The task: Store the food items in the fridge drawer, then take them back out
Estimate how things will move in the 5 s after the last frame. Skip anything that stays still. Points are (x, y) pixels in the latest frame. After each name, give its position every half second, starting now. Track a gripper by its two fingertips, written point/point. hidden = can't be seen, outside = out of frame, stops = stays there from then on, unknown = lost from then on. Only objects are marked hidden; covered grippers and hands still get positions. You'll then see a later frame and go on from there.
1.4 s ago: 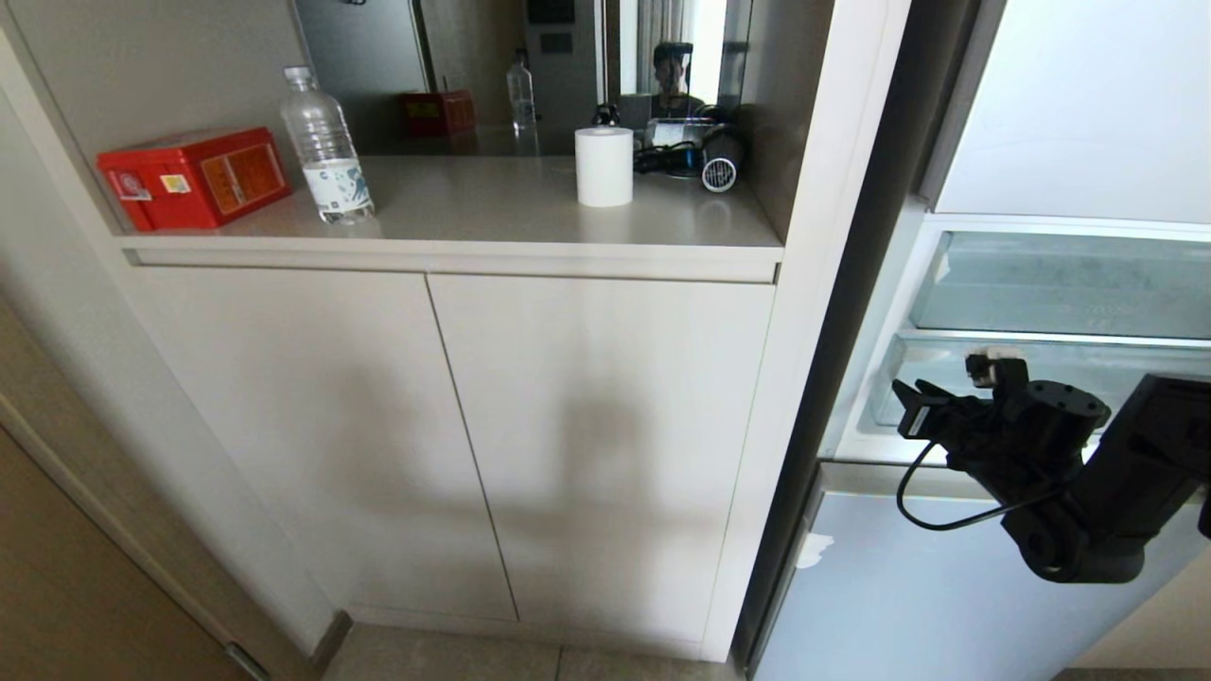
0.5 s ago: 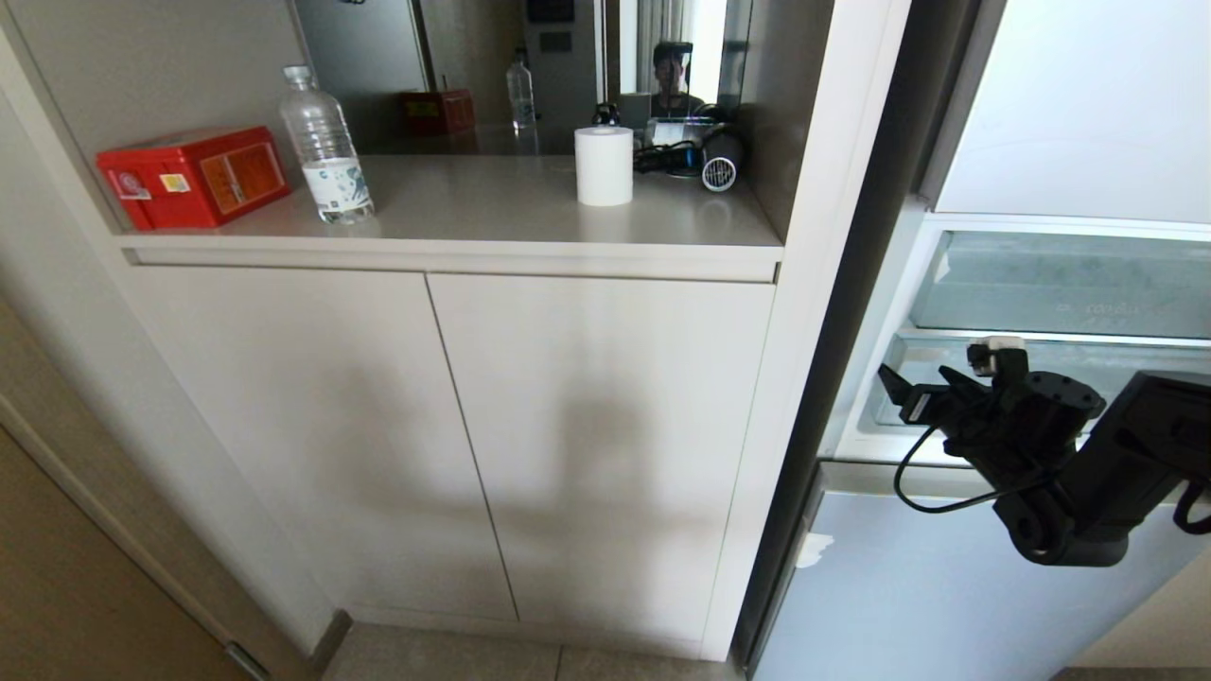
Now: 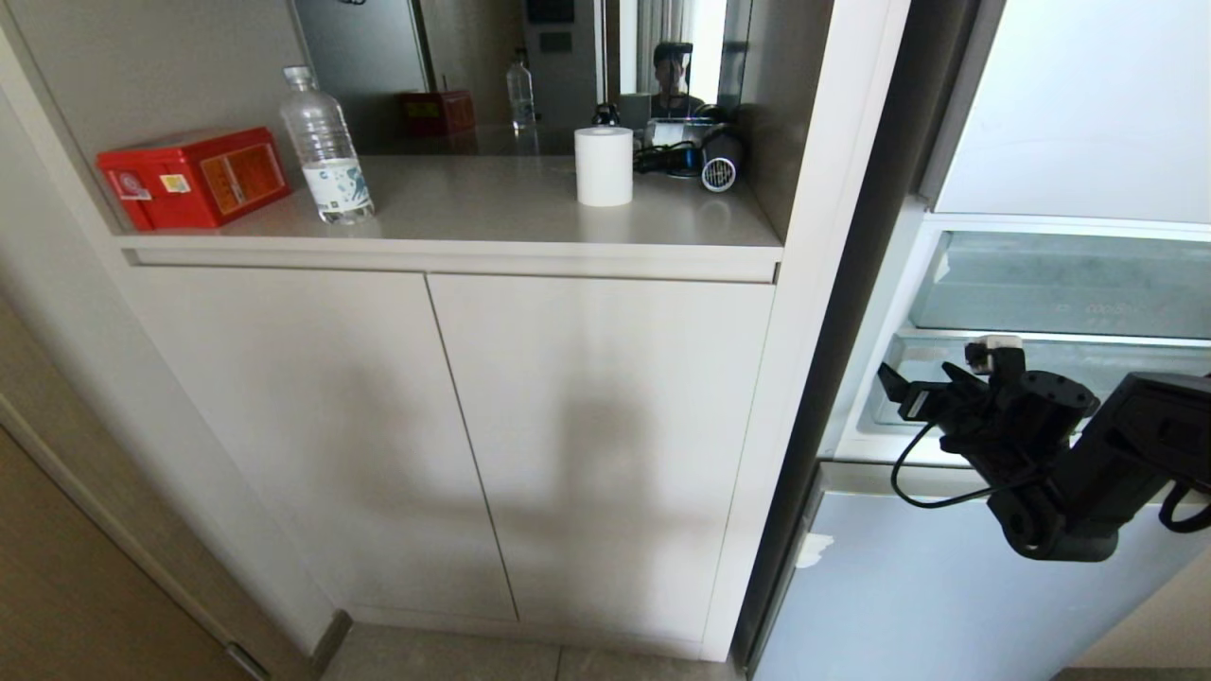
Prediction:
clear plastic fridge drawer: (1050, 388) (1050, 388) (1050, 388) (1050, 388) (1055, 396) (1060, 403) stops
right gripper: (880, 363)/(942, 363) (883, 365)/(927, 364) (885, 366)/(913, 365) (888, 368)/(901, 366) (895, 395)/(911, 394) (909, 427)/(942, 428) (960, 388)/(1026, 391) (1028, 346)/(1068, 346) (1063, 333)/(1072, 330) (1060, 348)/(1068, 345) (1061, 371)/(1069, 367)

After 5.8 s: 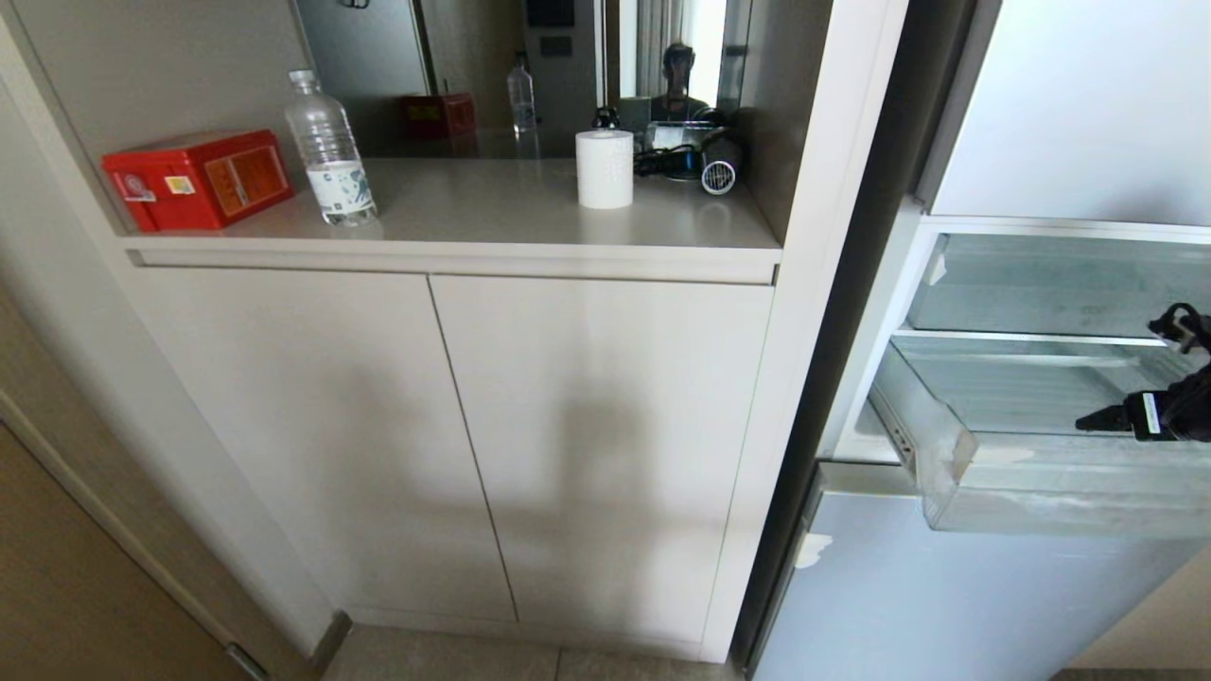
clear plastic fridge drawer: (1073, 437) (1077, 444) (1081, 451) (1085, 458) stops
right gripper: (1077, 426)/(1082, 420) (1101, 439)/(1106, 433) (1124, 451)/(1130, 446) (1149, 464)/(1154, 459) (1172, 473)/(1176, 467) (1167, 471)/(1172, 466) (1180, 453)/(1185, 448) (1203, 427)/(1205, 421) outside outside outside

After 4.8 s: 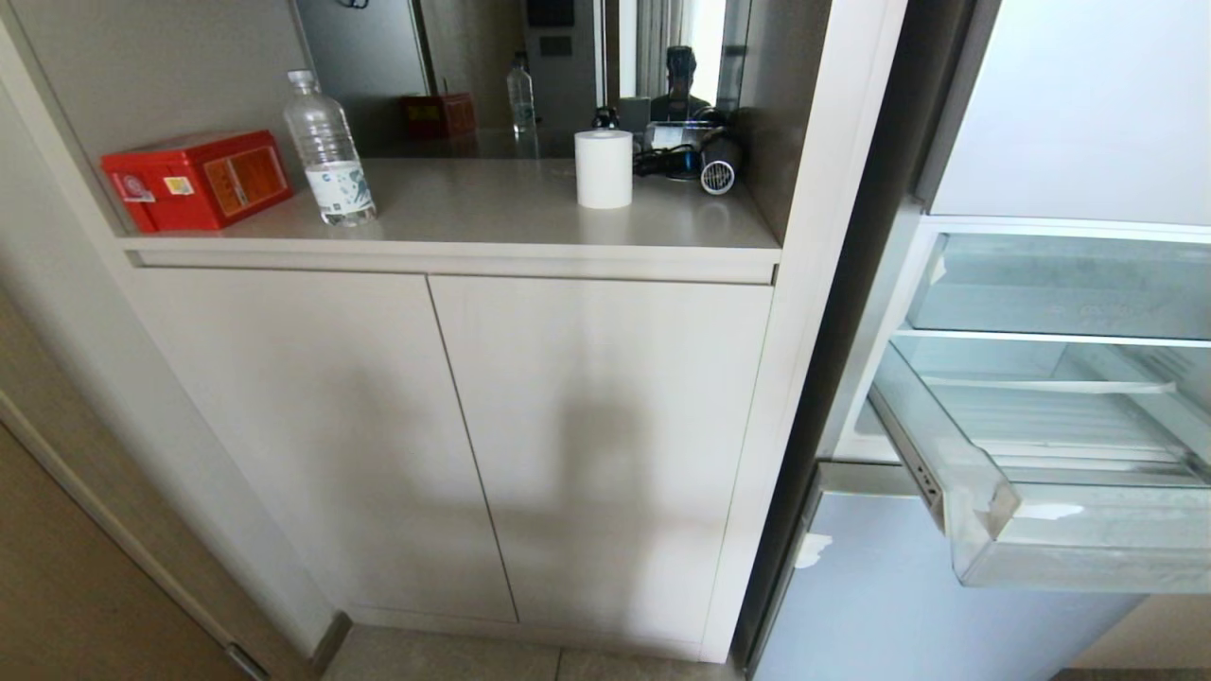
clear plastic fridge drawer: (1088, 465) (1084, 463) (1080, 462) (923, 413) (749, 386) (591, 386) (503, 390) stops

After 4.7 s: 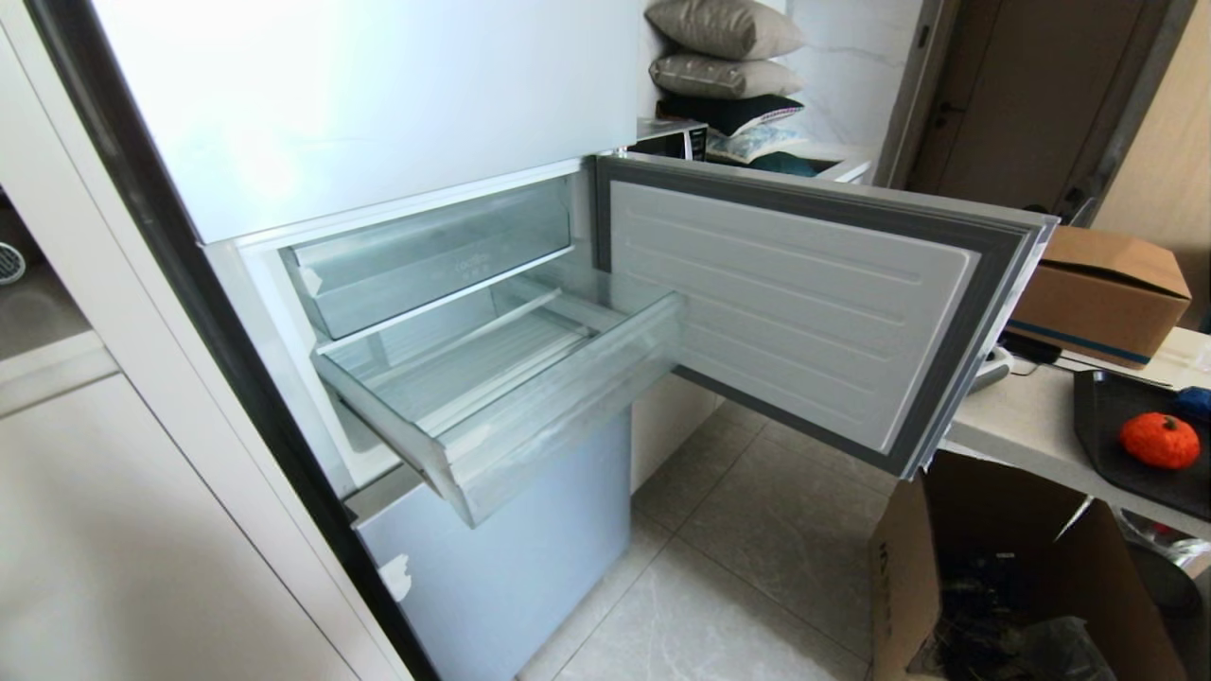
small orange pumpkin: (1156, 441) (1156, 441) (1156, 441) (1156, 441) (1156, 441) (1157, 440) (1160, 439) (1160, 437) (1183, 406) hidden hidden
right gripper: outside outside (1193, 450)/(1168, 417) (1178, 459)/(1163, 414) (1151, 465)/(1151, 413) (1136, 462)/(1149, 415) (1143, 459)/(1164, 416) (1146, 453)/(1165, 414) (1160, 409)/(1186, 385) outside outside

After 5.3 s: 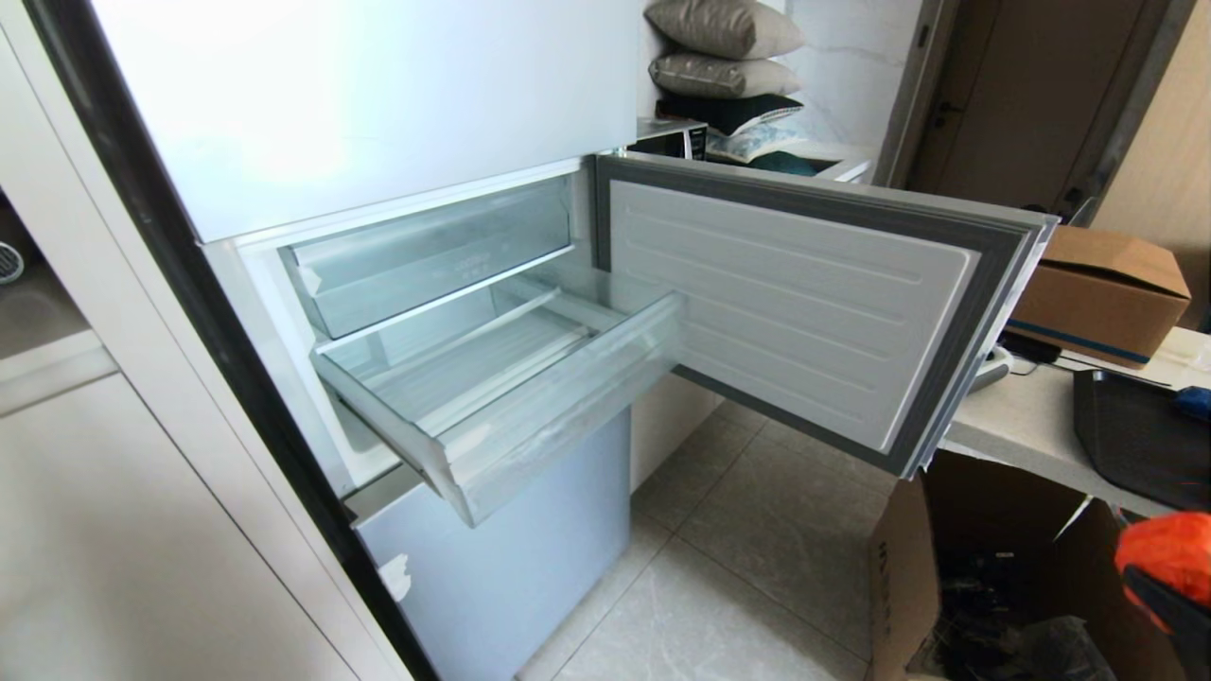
clear plastic fridge drawer: (503, 390) (503, 390) (501, 390) (544, 389) (696, 385) (853, 399) (953, 426) (1046, 452) stops
small orange pumpkin: (1177, 569) hidden hidden hidden hidden hidden hidden hidden hidden (1182, 439) (1069, 386)
right gripper: (1124, 571)/(1173, 543) outside outside outside outside outside outside outside outside (1126, 424)/(1154, 413) (1014, 375)/(1037, 365)

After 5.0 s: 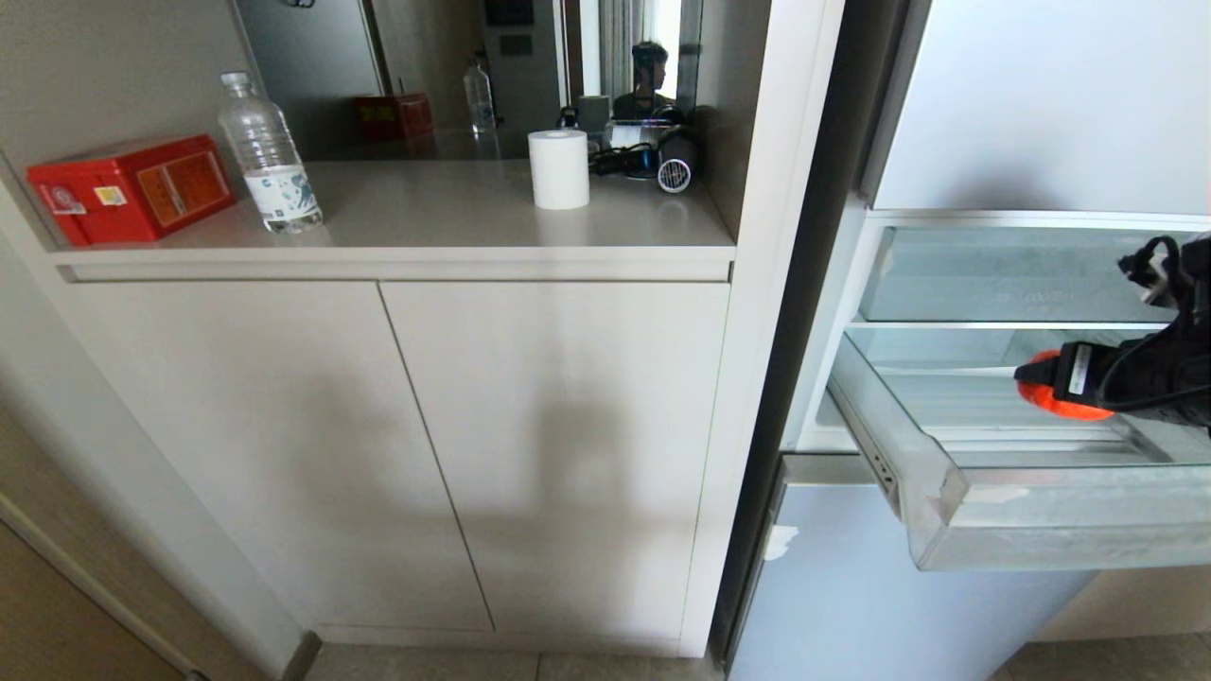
small orange pumpkin: (1069, 386) (1047, 380) (1030, 375) (1023, 379) (1012, 395) (1000, 405) (992, 417) (984, 439) stops
right gripper: (1014, 375)/(1037, 365) (995, 372)/(1018, 362) (982, 369)/(1005, 358) (976, 373)/(999, 362) (968, 390)/(990, 379) (957, 399)/(980, 387) (952, 401)/(976, 389) (964, 387)/(987, 374) outside outside outside

